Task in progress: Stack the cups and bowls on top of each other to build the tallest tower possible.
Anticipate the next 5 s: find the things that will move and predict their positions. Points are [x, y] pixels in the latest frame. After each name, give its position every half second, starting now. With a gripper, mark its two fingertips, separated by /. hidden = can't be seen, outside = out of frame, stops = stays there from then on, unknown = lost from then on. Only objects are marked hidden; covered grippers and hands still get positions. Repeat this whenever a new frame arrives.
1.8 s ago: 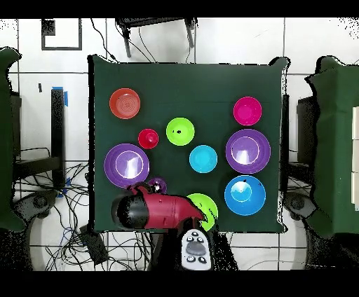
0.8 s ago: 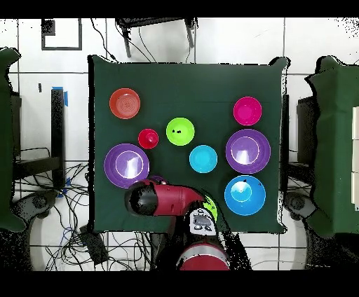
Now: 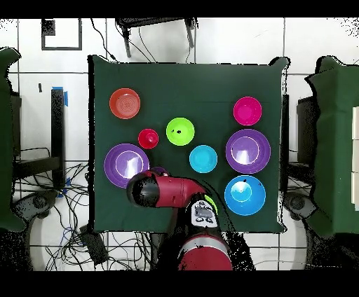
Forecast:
small purple cup: [158, 177] hidden [166, 180] [165, 180] [164, 179] [162, 178] [162, 177] [162, 174] [162, 171] [163, 167] [164, 161]
gripper: [152, 176]/[163, 175] [162, 178]/[172, 177] [172, 183]/[182, 182] [171, 187]/[181, 186] [166, 188]/[176, 187] [160, 186]/[170, 184] [161, 185]/[171, 184] [160, 182]/[170, 181] [161, 178]/[171, 177] [162, 173]/[172, 171] [164, 165]/[174, 163]

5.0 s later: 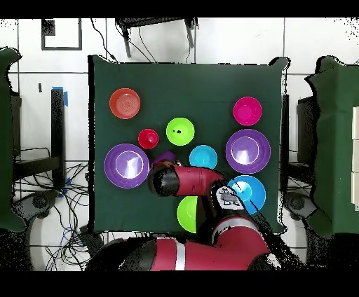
small purple cup: [164, 161] [166, 159] hidden hidden hidden hidden [168, 151] [168, 142] [168, 123] [173, 111] [183, 104]
gripper: [164, 165]/[174, 163] [165, 158]/[176, 157] [169, 153]/[180, 152] [175, 150]/[177, 150] [176, 151]/[176, 151] [176, 151]/[176, 151] [179, 152]/[179, 152] [182, 141]/[182, 141] [180, 121]/[180, 121] [184, 105]/[184, 105] [193, 104]/[193, 104]

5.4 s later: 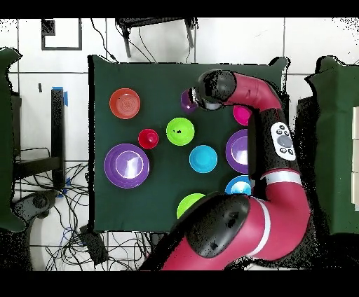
small purple cup: [190, 101] [189, 98] [187, 98] [186, 100] [184, 102] [183, 102] [182, 99] [181, 98] [184, 98] [188, 96] [188, 93]
gripper: [199, 96]/[199, 96] [196, 92]/[196, 92] [196, 92]/[196, 92] [193, 98]/[193, 98] [193, 98]/[193, 98] [191, 95]/[191, 95] [189, 93]/[189, 93] [189, 93]/[189, 93] [193, 93]/[193, 93] [198, 91]/[198, 91] [194, 87]/[194, 87]

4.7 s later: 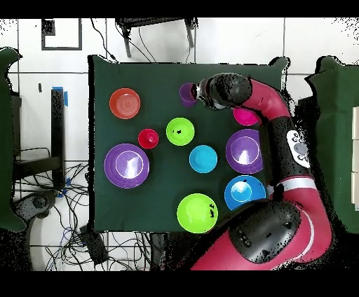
gripper: [197, 89]/[197, 89] [194, 87]/[194, 87] [193, 87]/[193, 87] [192, 86]/[192, 86] [192, 87]/[193, 87] [187, 89]/[197, 86] [187, 89]/[197, 86] [186, 87]/[195, 84] [187, 81]/[197, 78] [187, 79]/[198, 75] [190, 87]/[200, 83]

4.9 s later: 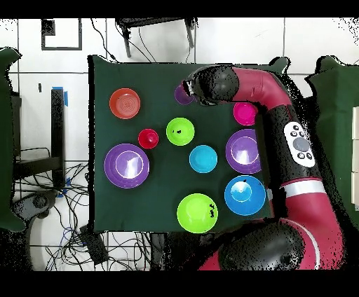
small lime green bowl: [180, 132] [180, 132] [180, 132] [180, 132] [180, 132] [180, 132] [180, 132] [181, 132] [184, 133] [188, 135] [187, 136]
gripper: [189, 85]/[200, 81] [191, 98]/[201, 93] [191, 112]/[201, 108] [193, 118]/[203, 114] [196, 120]/[205, 115] [192, 121]/[202, 117] [189, 124]/[199, 120] [189, 131]/[198, 126] [188, 136]/[197, 132] stops

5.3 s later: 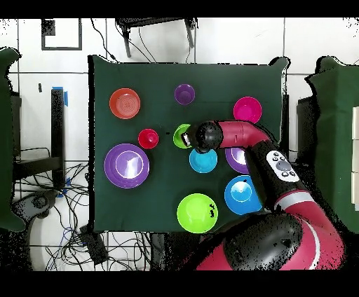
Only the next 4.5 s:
small lime green bowl: [186, 136] [186, 136] [186, 136] [185, 136] [179, 132] [174, 128] [174, 125] [175, 123] [177, 120] [182, 114]
gripper: [187, 136]/[195, 132] [187, 137]/[195, 132] [187, 136]/[195, 132] [185, 136]/[194, 132] [177, 135]/[186, 130] [174, 129]/[183, 124] [176, 121]/[185, 116] [180, 114]/[189, 109] [187, 110]/[193, 107] [194, 110]/[194, 110]

